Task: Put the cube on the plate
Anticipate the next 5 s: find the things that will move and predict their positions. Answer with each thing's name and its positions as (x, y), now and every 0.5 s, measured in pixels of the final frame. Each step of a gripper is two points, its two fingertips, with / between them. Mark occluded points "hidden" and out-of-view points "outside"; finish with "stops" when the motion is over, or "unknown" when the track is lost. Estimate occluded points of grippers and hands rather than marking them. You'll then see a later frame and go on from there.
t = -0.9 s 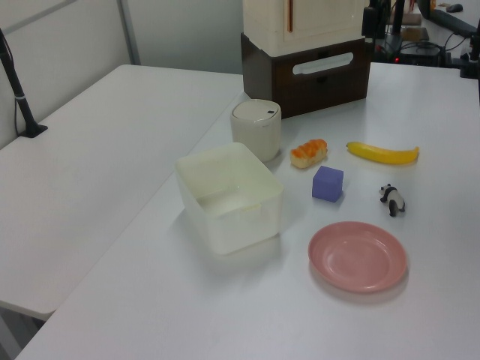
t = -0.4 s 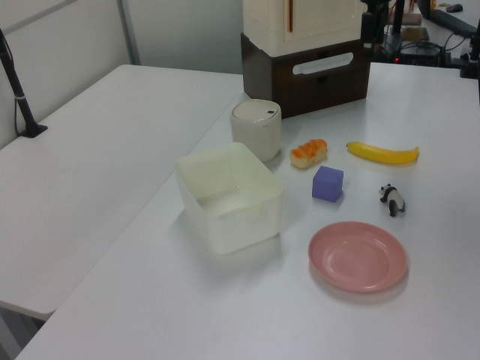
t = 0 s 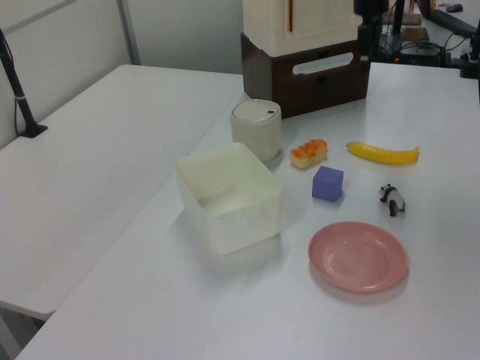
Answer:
purple cube: (328, 184) (328, 184) (328, 184) (327, 185) (327, 187) (334, 190) (350, 215) (357, 244) (363, 244) stops
gripper: (375, 55)/(367, 69) (355, 96)/(351, 113) (338, 146)/(330, 166) (334, 172)/(328, 194) (334, 180)/(329, 192) (341, 179)/(338, 192) (353, 203)/(354, 219) (359, 218)/(365, 243) (345, 171)/(347, 200) (340, 92)/(329, 112) (359, 60)/(345, 75)

